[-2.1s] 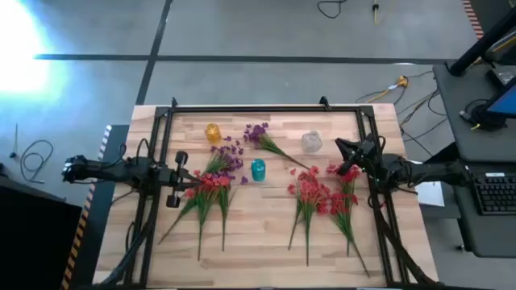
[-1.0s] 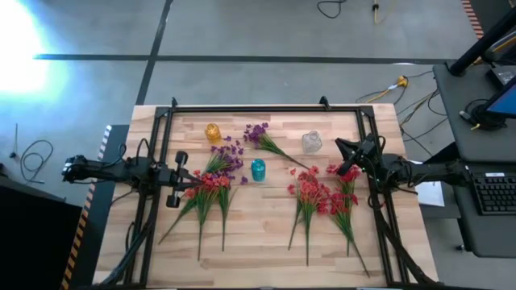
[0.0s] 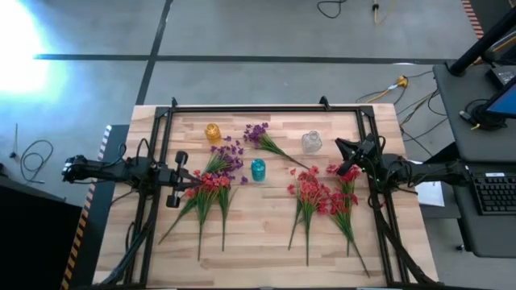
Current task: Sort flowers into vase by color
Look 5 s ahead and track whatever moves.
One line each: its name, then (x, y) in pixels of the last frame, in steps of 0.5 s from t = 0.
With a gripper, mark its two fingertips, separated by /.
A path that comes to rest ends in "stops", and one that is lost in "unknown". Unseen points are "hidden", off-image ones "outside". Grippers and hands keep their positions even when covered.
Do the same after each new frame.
robot's left gripper: (203, 183)/(203, 184) (203, 183)/(203, 184) (203, 183)/(203, 184) (194, 175)/(194, 176) (177, 166)/(177, 167) (177, 167)/(177, 167) (203, 167)/(203, 167) (206, 169)/(206, 169) (209, 171)/(209, 171) (214, 170)/(214, 171) (218, 173)/(218, 173)
robot's right gripper: (333, 142)/(334, 142) (333, 142)/(334, 142) (331, 145)/(332, 144) (327, 153)/(327, 152) (325, 154)/(325, 153) (312, 158)/(312, 157) (302, 155)/(302, 154) (294, 164)/(296, 162) (302, 197)/(312, 192) (306, 223)/(318, 218) (302, 221)/(312, 216)

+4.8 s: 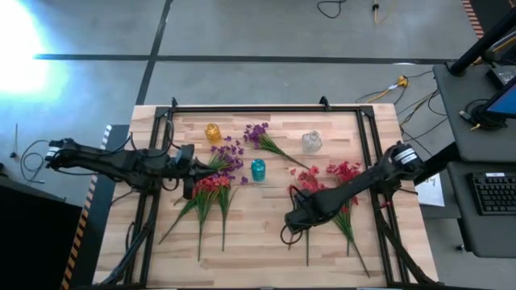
red flower bunch: (309, 205) (309, 205) (307, 201) (306, 197) (309, 189) (299, 172) (296, 160) (290, 150) (282, 147) (279, 148) (278, 149)
robot's left gripper: (217, 171)/(218, 172) (218, 172)/(219, 172) (220, 172)/(220, 173) (222, 173)/(222, 174) (223, 173)/(223, 173) (226, 177)/(227, 177) (230, 178)/(230, 179) (224, 201)/(224, 201) (224, 199)/(224, 200) (224, 198)/(224, 198) (224, 195)/(224, 195)
robot's right gripper: (303, 221)/(313, 216) (305, 221)/(315, 216) (308, 220)/(311, 219) (319, 214)/(320, 213) (320, 204)/(321, 203) (286, 181)/(287, 181) (276, 165)/(276, 164) (272, 151)/(272, 150) (262, 150)/(263, 149) stops

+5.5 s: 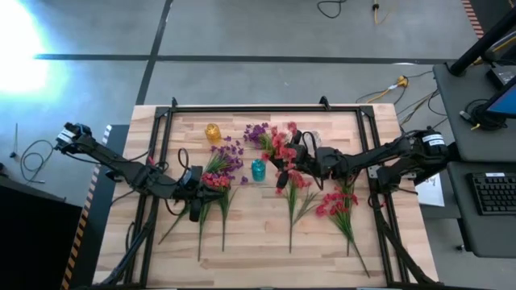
red flower bunch: (278, 151) (270, 155) stops
robot's left gripper: (224, 195)/(224, 195) (224, 195)/(224, 195) (224, 192)/(225, 192) (224, 181)/(224, 182) (224, 181)/(224, 182) (224, 187)/(224, 187) (210, 211)/(211, 211) (194, 212)/(194, 212) (183, 226)/(184, 227) (215, 224)/(215, 224) (222, 222)/(228, 226)
robot's right gripper: (262, 153)/(263, 148) (261, 162)/(265, 151) (269, 167)/(275, 151) (285, 180)/(291, 165) (296, 201)/(302, 186) (307, 224)/(313, 210) (311, 232)/(319, 220) (309, 216)/(315, 202) (310, 210)/(317, 196) stops

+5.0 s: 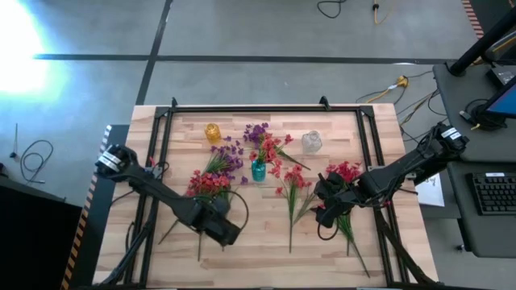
purple flower bunch: (226, 188) (226, 188) (226, 188) (233, 188) (211, 201) (212, 196) (211, 184) (221, 172) (227, 206) (223, 224) (224, 225)
purple flower bunch: (217, 164) (217, 164) (217, 164) (230, 162) (231, 163) (230, 172) stops
red flower bunch: (198, 199) (198, 199) (198, 199) (206, 193) (196, 195) (192, 208) stops
red flower bunch: (205, 202) (205, 202) (205, 202) (214, 197) (198, 198) (194, 207) stops
robot's left gripper: (222, 222)/(228, 226) (219, 216)/(226, 221) (223, 214)/(228, 218) (221, 216)/(222, 216) (191, 216)/(191, 216) (191, 218)/(191, 218) (180, 209)/(180, 209) (194, 191)/(194, 191) (210, 220)/(210, 220) (203, 239)/(205, 242) (207, 236)/(214, 246)

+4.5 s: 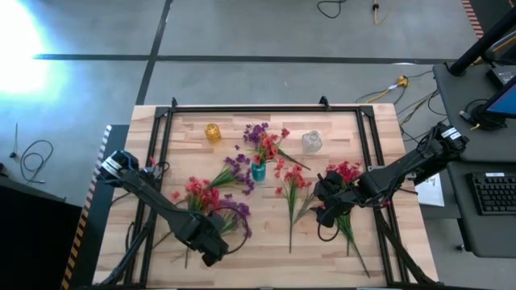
purple flower bunch: (223, 224) (224, 225) (225, 227) (225, 228) (228, 205) (214, 162) (212, 114) (221, 88) (213, 87) (191, 98) (191, 98)
robot's left gripper: (203, 239)/(205, 242) (207, 236)/(214, 246) (209, 234)/(215, 242) (212, 240)/(213, 241) (210, 236)/(210, 236) (217, 179)/(217, 179) (203, 121)/(203, 121) (224, 86)/(224, 86) (220, 104)/(220, 104) (204, 107)/(204, 107) (202, 108)/(202, 108)
robot's right gripper: (310, 208)/(315, 192) (310, 208)/(314, 192) (310, 208)/(314, 192) (309, 208)/(314, 192) (309, 209)/(314, 192) (306, 208)/(310, 192) (305, 207)/(309, 191) (301, 207)/(306, 191) (292, 201)/(297, 184) (288, 188)/(294, 172) (286, 183)/(294, 167)

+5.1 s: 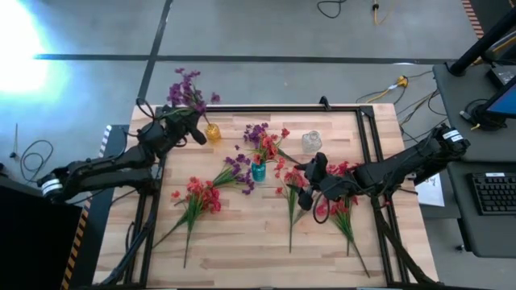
purple flower bunch: (191, 98) (194, 99) (199, 114) (203, 119) (207, 124) (210, 130) stops
robot's left gripper: (202, 108)/(202, 108) (205, 110)/(205, 111) (202, 115)/(208, 118) (193, 123)/(201, 128) (185, 126)/(193, 131) (192, 145)/(198, 150) (194, 157)/(198, 163) stops
robot's right gripper: (286, 183)/(293, 167) (286, 184)/(293, 167) (286, 184)/(293, 168) (286, 184)/(293, 169) (293, 197)/(301, 186) (306, 203)/(317, 195) (325, 215)/(340, 207) (338, 232)/(354, 223) (340, 228)/(355, 220) (340, 228)/(349, 222) (345, 225)/(345, 225)

